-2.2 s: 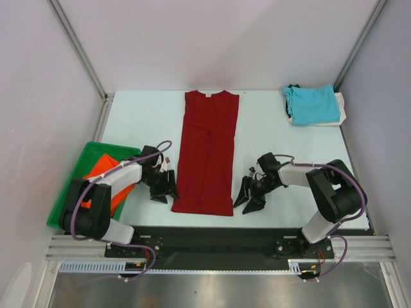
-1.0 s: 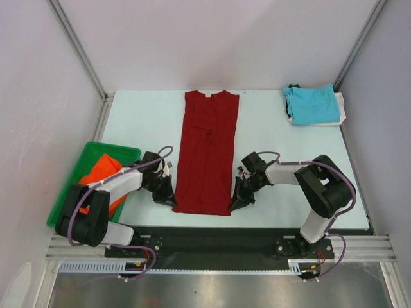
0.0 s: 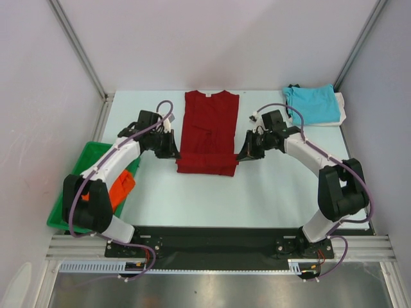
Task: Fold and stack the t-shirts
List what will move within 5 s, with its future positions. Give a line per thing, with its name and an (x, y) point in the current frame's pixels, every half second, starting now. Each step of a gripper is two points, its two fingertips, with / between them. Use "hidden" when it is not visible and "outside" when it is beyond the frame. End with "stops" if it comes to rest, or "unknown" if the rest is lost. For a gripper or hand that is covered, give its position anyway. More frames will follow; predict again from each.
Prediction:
dark red t-shirt: (209, 133) (208, 131) (208, 129) (208, 128) (208, 128) (208, 128) (210, 130) (211, 131) (213, 135) (213, 127) (213, 121)
robot's left gripper: (180, 158)/(180, 158) (183, 134)/(183, 134) (175, 124)/(187, 123) (174, 156)/(186, 153) (177, 160)/(188, 155) (180, 159)/(187, 156) (184, 159)/(184, 159) (185, 151)/(185, 151) (185, 162)/(185, 162) (188, 127)/(188, 127) (181, 103)/(197, 103)
robot's right gripper: (238, 160)/(238, 160) (234, 144)/(234, 144) (234, 132)/(241, 133) (233, 159)/(242, 162) (226, 162)/(234, 165) (226, 161)/(233, 164) (229, 164)/(229, 164) (238, 155)/(238, 155) (240, 162)/(240, 162) (239, 130)/(239, 130) (234, 109)/(246, 111)

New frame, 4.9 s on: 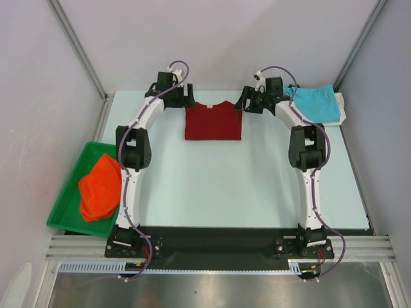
dark red t-shirt: (213, 121) (213, 121) (213, 122) (214, 122) (214, 123) (215, 124) (238, 120) (267, 114) (296, 107) (312, 100) (311, 97)
robot's left gripper: (180, 105)/(196, 105) (196, 111)/(208, 110) (204, 134)/(215, 132) (205, 134)/(216, 132) (205, 133)/(216, 132) (201, 123)/(216, 124) (187, 109)/(203, 113) (196, 112)/(210, 117) (201, 113)/(216, 119) stops
robot's right gripper: (234, 108)/(245, 110) (236, 114)/(248, 115) (235, 121)/(245, 124) (230, 120)/(238, 124) (229, 124)/(233, 125) (234, 127)/(234, 127) (266, 118)/(266, 118) (298, 98)/(298, 98) (316, 93)/(316, 93) (338, 88)/(338, 88) (338, 79)/(338, 79)

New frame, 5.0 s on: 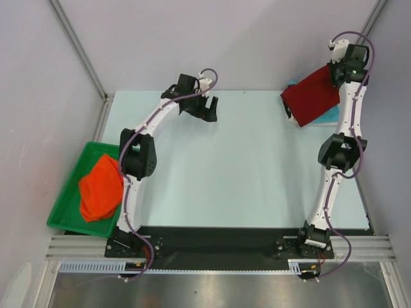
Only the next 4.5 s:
dark red t-shirt: (312, 97) (296, 98) (305, 97) (312, 97) stops
robot's left gripper: (202, 114)/(217, 120) (202, 114)/(217, 120) (202, 114)/(217, 120) (203, 115)/(218, 121) (198, 110)/(214, 117) (184, 100)/(202, 105) (183, 113)/(200, 119) (192, 117)/(209, 125) (194, 118)/(210, 126) (192, 113)/(209, 121)
robot's right gripper: (338, 79)/(338, 79) (308, 77)/(308, 77) (308, 76)/(308, 76) (337, 93)/(340, 92) (308, 86)/(329, 78) (266, 94)/(286, 90) (284, 89)/(302, 89) (304, 100)/(322, 100) (318, 97)/(338, 97) (316, 87)/(337, 86)

